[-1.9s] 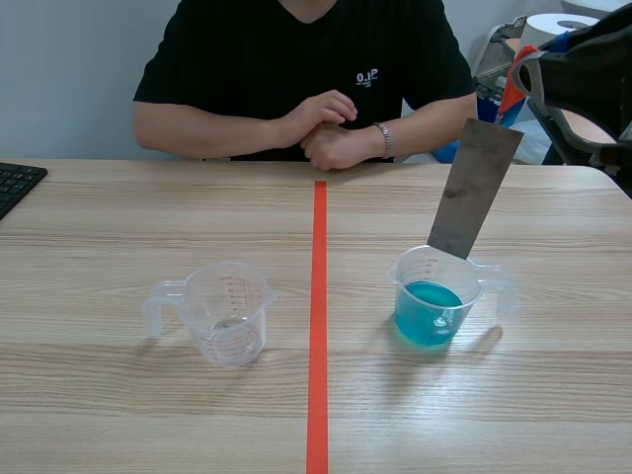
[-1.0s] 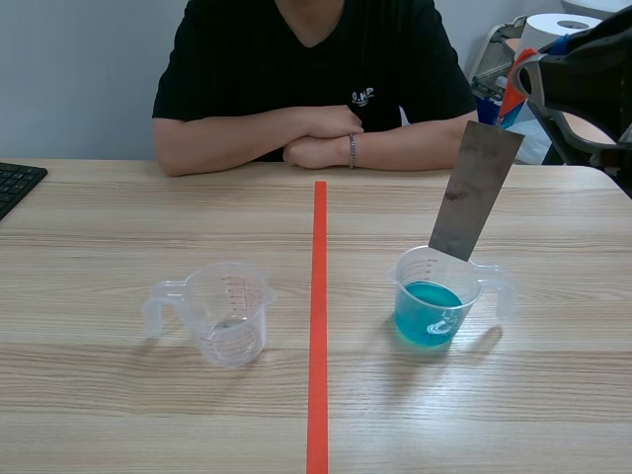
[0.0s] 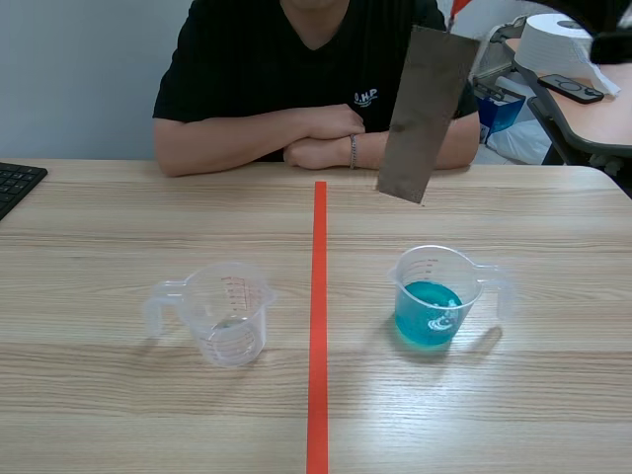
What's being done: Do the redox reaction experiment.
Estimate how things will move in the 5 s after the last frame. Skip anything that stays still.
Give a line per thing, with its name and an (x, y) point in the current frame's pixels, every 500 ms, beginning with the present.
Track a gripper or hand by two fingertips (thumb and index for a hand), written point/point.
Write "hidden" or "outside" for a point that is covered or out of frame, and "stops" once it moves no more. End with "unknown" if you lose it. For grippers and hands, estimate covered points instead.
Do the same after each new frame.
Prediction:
metal strip with red clip: (429, 107) (337, 120) (245, 133) (206, 152) (202, 174) (199, 197) (189, 184) (180, 156) (172, 106) (170, 108) (170, 118)
robot's right gripper: outside outside outside (139, 20)/(142, 19) (159, 60)/(161, 59) (180, 91)/(182, 89) (188, 104)/(190, 103) (139, 3)/(141, 2) outside outside outside

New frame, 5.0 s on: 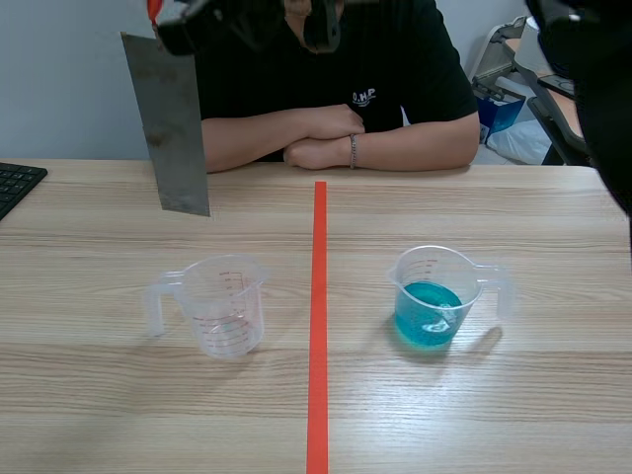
metal strip with red clip: (170, 118) (182, 153) (189, 173) (196, 193) (208, 218) (226, 247) (235, 263) (234, 270) (224, 284) (206, 305) (197, 315)
robot's right gripper: outside outside (172, 44)/(174, 42) (173, 68)/(175, 66) (176, 112)/(178, 110) (214, 161)/(216, 159) (217, 181)/(219, 179) (221, 191)/(222, 189) (190, 223)/(192, 221) (145, 320)/(177, 242) (30, 394)/(103, 266)

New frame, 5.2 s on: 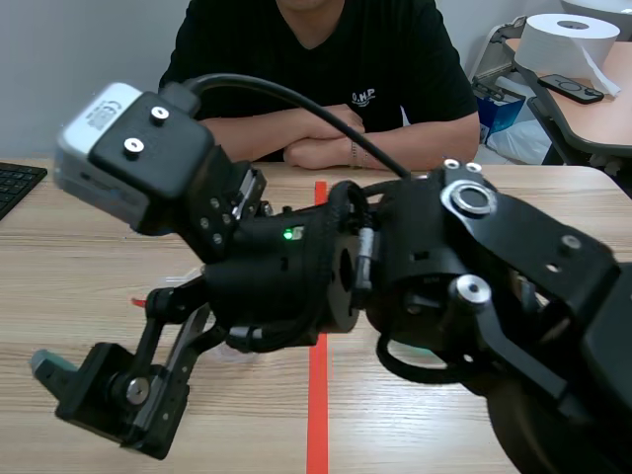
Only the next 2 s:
human hand on the left: (349, 118)/(363, 122) (349, 118)/(364, 122) (352, 118)/(366, 122) (323, 132)/(332, 139) (275, 154)/(275, 168)
human hand on the right: (288, 145)/(289, 158) outside (289, 144)/(290, 157) (292, 138)/(291, 152) (295, 129)/(291, 146)
robot's right gripper: (42, 349)/(132, 225) (206, 307)/(299, 206) (320, 354)/(425, 258) (344, 370)/(452, 264) (344, 370)/(453, 264)

